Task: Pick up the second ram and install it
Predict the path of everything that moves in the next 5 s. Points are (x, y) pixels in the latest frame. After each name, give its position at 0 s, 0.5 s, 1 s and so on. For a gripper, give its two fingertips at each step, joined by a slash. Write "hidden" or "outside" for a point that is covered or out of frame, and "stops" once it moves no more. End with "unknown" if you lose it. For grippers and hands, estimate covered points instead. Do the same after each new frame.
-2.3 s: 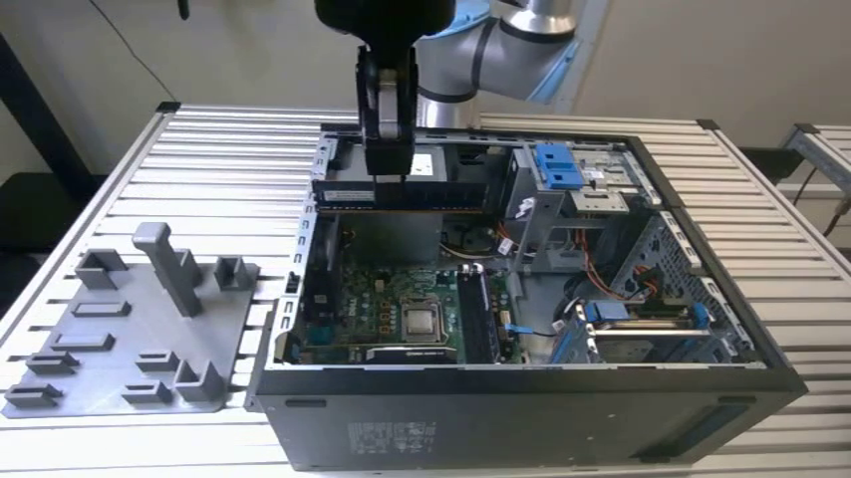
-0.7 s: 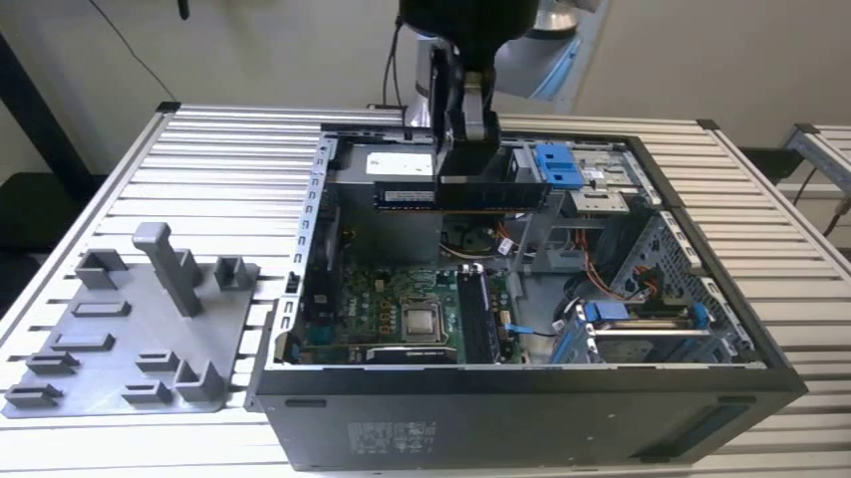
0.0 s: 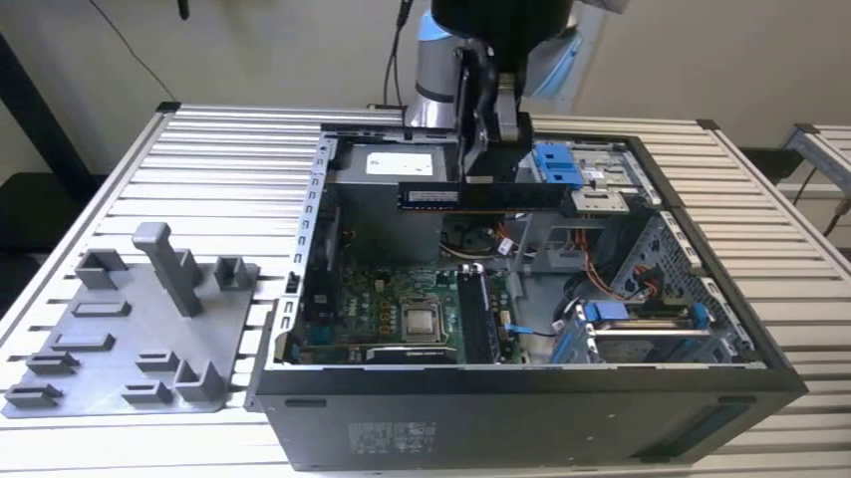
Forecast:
RAM stick: (483, 197) (501, 197) (518, 197) (534, 198) (547, 198) (551, 197) (549, 191) (545, 183) (542, 175) (538, 169) (534, 164)
gripper: (472, 197)/(473, 201) (489, 197)/(490, 200) (505, 197)/(506, 200) (521, 197)/(522, 200) (533, 197)/(534, 200) (537, 197)/(538, 200) (535, 191)/(536, 194) (530, 180)/(532, 183) (526, 172)/(527, 175) (523, 167)/(524, 170) (520, 162)/(521, 165)

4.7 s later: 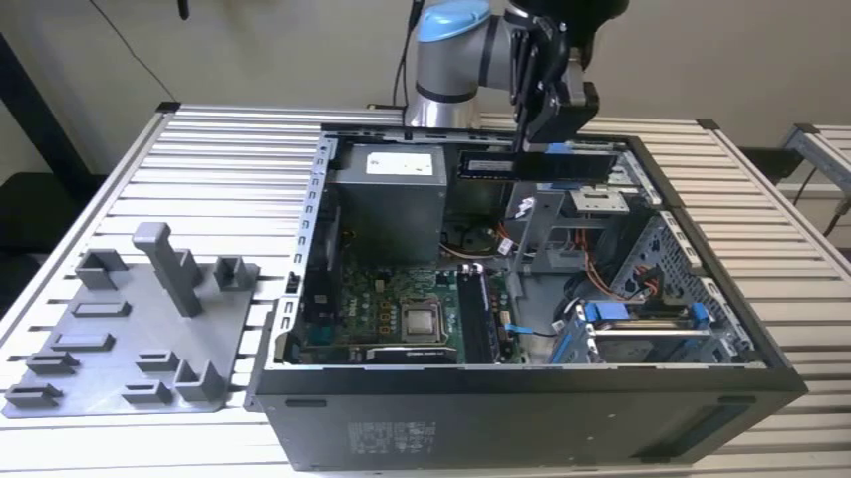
RAM stick: (536, 167) (533, 163) (530, 157) (527, 150) (524, 144) (521, 138) (519, 131) stops
gripper: (522, 165)/(523, 168) (518, 160)/(519, 163) (513, 153)/(514, 156) (511, 149)/(512, 151) (508, 141)/(509, 144) (506, 135)/(507, 137) (503, 128)/(504, 131) stops

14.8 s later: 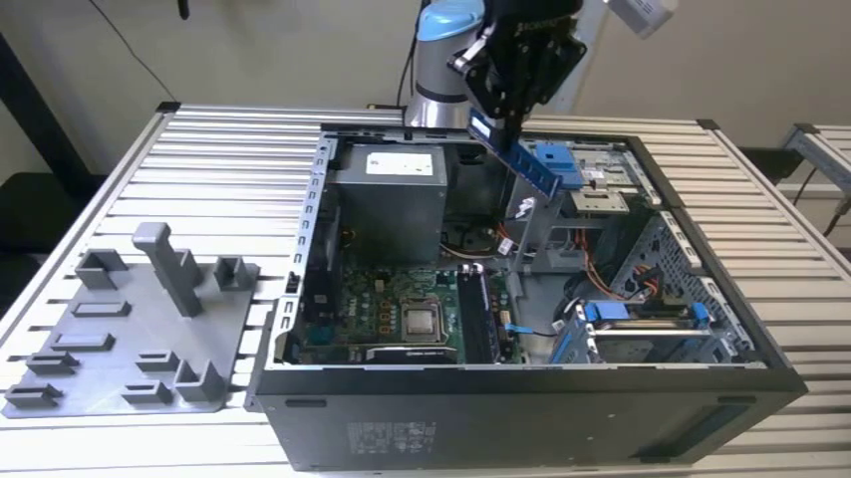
RAM stick: (513, 153) (513, 155) (512, 157) (511, 159) (509, 161) (508, 162) (506, 164) (505, 166) stops
gripper: (503, 145)/(500, 146) (503, 146)/(499, 147) (502, 148)/(499, 149) (502, 150)/(498, 151) (501, 152)/(498, 153) (501, 155)/(497, 155) (500, 157)/(496, 157) stops

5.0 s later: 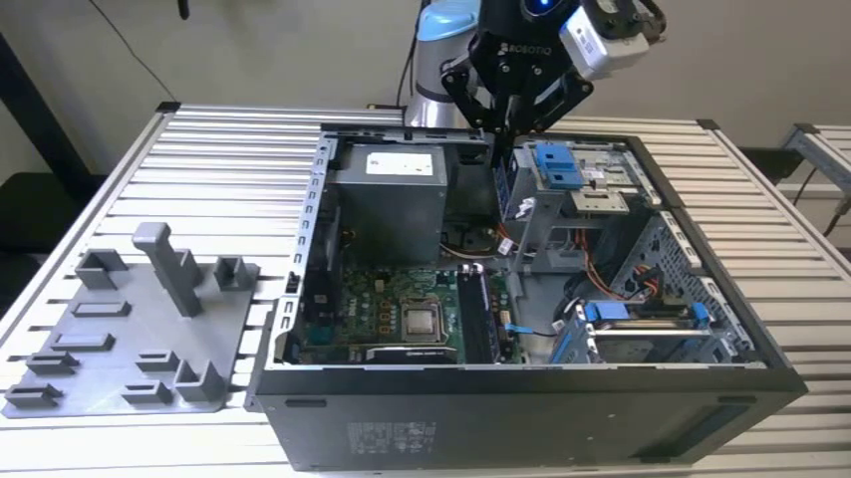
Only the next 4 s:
RAM stick: (503, 171) (504, 173) (504, 177) (505, 181) (507, 185) (508, 190) (507, 192) (507, 196) (507, 202)
gripper: (499, 162)/(495, 162) (500, 164)/(496, 164) (502, 168)/(498, 168) (503, 171)/(500, 171) (506, 174)/(502, 174) (506, 177)/(502, 177) (505, 180)/(502, 180) (505, 184)/(501, 184) (506, 188)/(502, 188)

